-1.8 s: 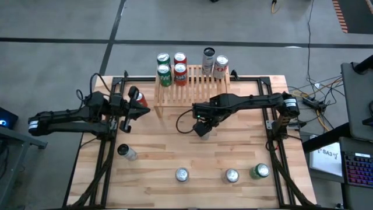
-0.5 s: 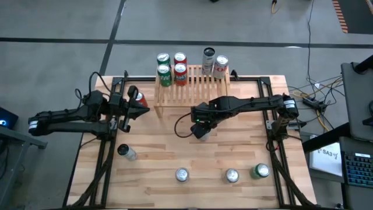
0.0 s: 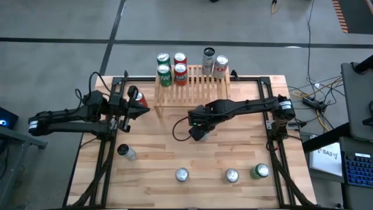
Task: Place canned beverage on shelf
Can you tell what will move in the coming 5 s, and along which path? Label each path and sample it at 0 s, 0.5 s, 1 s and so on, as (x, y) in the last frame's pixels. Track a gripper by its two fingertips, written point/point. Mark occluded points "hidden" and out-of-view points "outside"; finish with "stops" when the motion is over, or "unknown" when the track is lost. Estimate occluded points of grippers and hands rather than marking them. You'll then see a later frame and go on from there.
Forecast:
tall silver can with black top: (205, 132) (205, 132) (205, 132) (197, 127) (189, 122) (184, 121) (179, 122) (176, 123) (175, 124) (163, 147) (146, 151)
robot's left gripper: (150, 109)/(150, 109) (151, 110)/(151, 110) (156, 111)/(156, 111) (162, 110)/(161, 117) (170, 117)/(167, 130) (176, 115)/(175, 128) (177, 117)/(175, 132) (177, 118)/(175, 131) (177, 121)/(175, 131) (169, 140)/(161, 149) (156, 146)/(147, 154)
robot's right gripper: (199, 131)/(208, 124) (199, 134)/(206, 127) (199, 132)/(205, 125) (193, 127)/(198, 119) (185, 124)/(190, 115) (183, 125)/(188, 116) (179, 126)/(184, 116) (177, 125)/(181, 116) (175, 129)/(181, 115) (180, 138)/(183, 121) (177, 152)/(178, 135)

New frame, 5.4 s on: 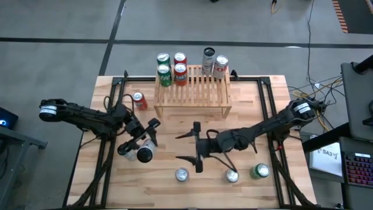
tall silver can with black top: (147, 151) (151, 147) (155, 144) (160, 141) (163, 136) (165, 130) (176, 115) (187, 100) (196, 89) stops
robot's left gripper: (156, 147)/(147, 155) (159, 143)/(150, 152) (163, 138)/(156, 148) (165, 134)/(159, 145) (167, 133)/(159, 145) (170, 124)/(163, 139) (167, 118)/(163, 133) (159, 107)/(159, 124) (154, 96)/(158, 111) (153, 95)/(158, 111) (153, 93)/(159, 108)
robot's right gripper: (176, 154)/(175, 138) (172, 137)/(175, 120) (166, 150)/(166, 133) (158, 149)/(158, 132) (156, 144)/(156, 132) (160, 135)/(161, 122) (181, 100)/(188, 91) (188, 90)/(197, 85) (189, 87)/(198, 83) (188, 85)/(197, 82) (191, 83)/(200, 81)

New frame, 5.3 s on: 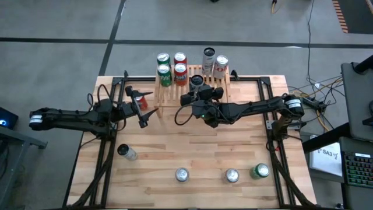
robot's right gripper: (191, 83)/(201, 81) (192, 83)/(202, 82) (192, 83)/(202, 81) (192, 83)/(202, 82) (192, 83)/(203, 81) (192, 83)/(203, 82) (192, 83)/(203, 82) (192, 83)/(203, 81) (190, 82)/(204, 80) (188, 79)/(203, 75) (185, 75)/(201, 69)

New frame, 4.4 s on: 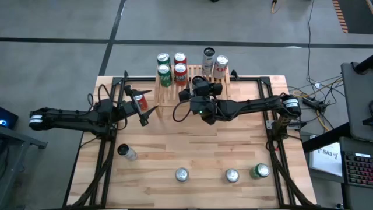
robot's left gripper: (152, 91)/(158, 105) (152, 91)/(158, 105) (160, 96)/(164, 111) (174, 97)/(177, 111) (183, 99)/(185, 109) (190, 105)/(190, 107) (194, 102)/(194, 102) (193, 96)/(193, 96) (192, 92)/(192, 92) (192, 92)/(192, 92) (190, 89)/(190, 89)
robot's right gripper: (188, 79)/(203, 76) (186, 76)/(201, 71) (182, 82)/(195, 71) (199, 84)/(206, 75) (214, 80)/(214, 79) (208, 84)/(208, 84) (207, 84)/(207, 84) (203, 85)/(203, 84) (202, 87)/(203, 86) (202, 89)/(202, 89) (201, 91)/(201, 91)

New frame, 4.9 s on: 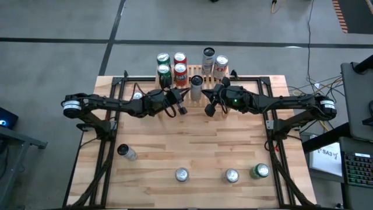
robot's right gripper: (201, 91)/(201, 91) (202, 91)/(202, 91) (205, 86)/(206, 86) (205, 81)/(205, 80) (201, 84)/(201, 84) (200, 88)/(200, 87) (201, 86)/(201, 86) (201, 87)/(201, 86) (199, 90)/(199, 90) (199, 90)/(200, 90) (202, 80)/(202, 80)

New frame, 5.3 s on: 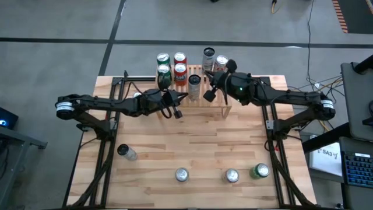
robot's right gripper: (204, 72)/(204, 72) (203, 77)/(203, 77) (200, 83)/(200, 82) (200, 86)/(201, 86) (200, 81)/(200, 81) (200, 88)/(200, 88) (202, 88)/(202, 88) (201, 85)/(201, 85) (199, 90)/(199, 90) (204, 84)/(204, 84) (200, 86)/(200, 85)

